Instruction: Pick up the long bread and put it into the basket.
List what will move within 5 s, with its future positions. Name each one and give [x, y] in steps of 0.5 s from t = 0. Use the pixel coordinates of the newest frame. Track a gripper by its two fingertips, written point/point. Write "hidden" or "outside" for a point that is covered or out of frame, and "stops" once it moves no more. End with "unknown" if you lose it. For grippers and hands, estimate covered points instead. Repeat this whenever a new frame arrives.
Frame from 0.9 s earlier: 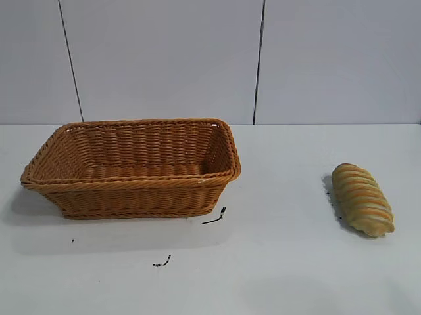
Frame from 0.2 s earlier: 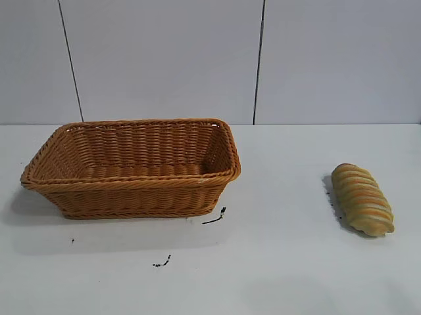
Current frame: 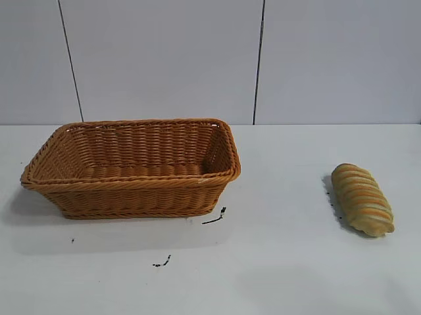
long ridged bread: [362, 199] [362, 199] [362, 199] [362, 199] [362, 191] [361, 141] [359, 90] [263, 75] [161, 85] [122, 116] [118, 145]
robot's right gripper: outside outside [402, 119]/outside [345, 161]/[386, 161] [335, 196]/[373, 197] [353, 195]/[361, 195] [354, 91]/[361, 91] [256, 68]/[262, 66] [130, 85]/[133, 80] [117, 134]/[120, 129] [114, 150]/[123, 130]

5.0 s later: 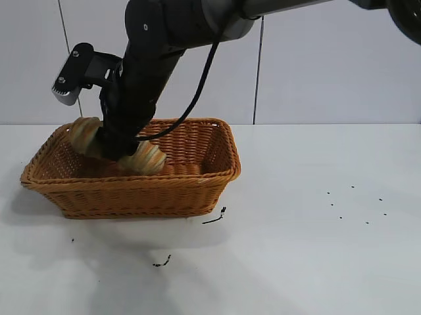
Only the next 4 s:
long ridged bread: [117, 147] [110, 172] [105, 175] stops
robot's right gripper: [113, 151]/[123, 128] [108, 141]/[122, 113] [145, 88]/[171, 73] [288, 79]/[318, 75] [351, 77]/[384, 77] [358, 27]/[393, 30] outside outside outside

